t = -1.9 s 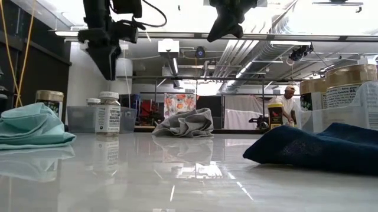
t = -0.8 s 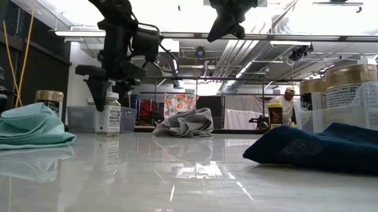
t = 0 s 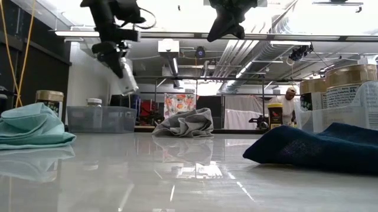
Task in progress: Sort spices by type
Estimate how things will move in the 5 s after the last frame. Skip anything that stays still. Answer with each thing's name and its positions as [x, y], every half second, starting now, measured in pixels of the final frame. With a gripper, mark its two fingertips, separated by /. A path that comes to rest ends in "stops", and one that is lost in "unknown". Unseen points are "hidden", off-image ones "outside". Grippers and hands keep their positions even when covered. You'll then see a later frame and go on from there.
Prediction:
white-capped bagel seasoning jar: [125, 77] [110, 104] [101, 115] stops
robot's left gripper: [124, 76]/[121, 77] [109, 100]/[106, 102] [100, 112]/[96, 114] [103, 109]/[98, 113] [144, 79]/[149, 73] [112, 52]/[113, 29] [41, 37]/outside outside outside outside outside
robot's right gripper: [209, 41]/[209, 41] [207, 39]/[207, 39] [207, 39]/[207, 39] [207, 39]/[207, 39] [207, 39]/[207, 39] [211, 40]/[211, 40] [203, 13]/[203, 13] outside outside outside outside

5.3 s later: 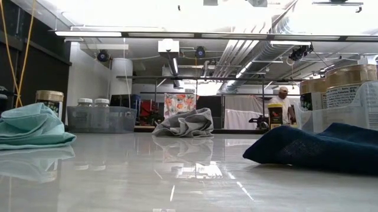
gold-lidded spice jar: [48, 112] [48, 112] [48, 112] [51, 112] [55, 114] [61, 123] [61, 123] [61, 123] [57, 123] [52, 122] [71, 88]
robot's left gripper: outside [60, 42]/[73, 37] [68, 71]/[68, 71] [54, 91]/[54, 91] [72, 101]/[72, 101] [93, 96]/[93, 96] [85, 90]/[85, 91] [68, 98]/[59, 100] [67, 111]/[52, 114] [45, 126]/[27, 130] [87, 111]/[82, 114]

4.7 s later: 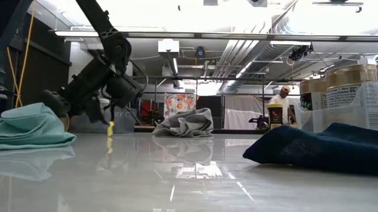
gold-lidded spice jar: [50, 122] [85, 66] hidden hidden hidden hidden hidden hidden hidden hidden hidden
robot's left gripper: [49, 127]/[32, 131] [107, 83]/[108, 83] outside outside outside outside outside outside outside outside outside

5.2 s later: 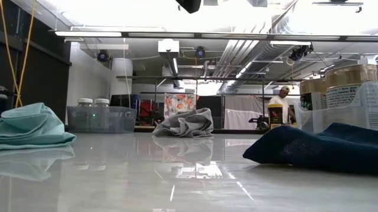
gold-lidded spice jar: hidden hidden hidden hidden [162, 1] [260, 2] [264, 6] [251, 11] [237, 11] [230, 6] [230, 8]
robot's left gripper: outside outside outside outside outside outside outside [238, 4]/outside [216, 5]/outside outside outside
robot's right gripper: outside outside outside outside outside outside outside outside outside [226, 5]/[223, 19] [221, 4]/[219, 15]

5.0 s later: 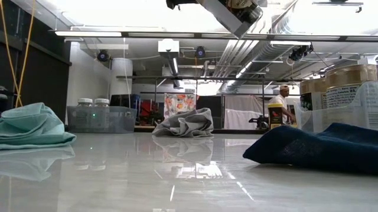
gold-lidded spice jar: [230, 8] [266, 16] [332, 10] [326, 48] [335, 45] [343, 66] [339, 73] hidden hidden hidden hidden
robot's left gripper: outside outside [156, 1]/outside [146, 0]/outside outside outside outside outside outside outside outside
robot's right gripper: [221, 4]/[219, 16] [258, 17]/[253, 25] [313, 6]/[317, 21] [303, 52]/[318, 58] [321, 47]/[330, 48] [327, 73]/[337, 74] [321, 74]/[330, 77] [321, 76]/[333, 82] [308, 18]/[319, 31] outside outside

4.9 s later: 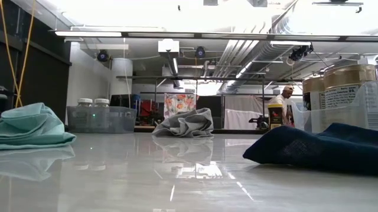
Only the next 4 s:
robot's left gripper: outside [4, 13]/outside outside outside outside outside outside outside outside
robot's right gripper: outside outside outside outside outside outside outside outside outside/[272, 6]

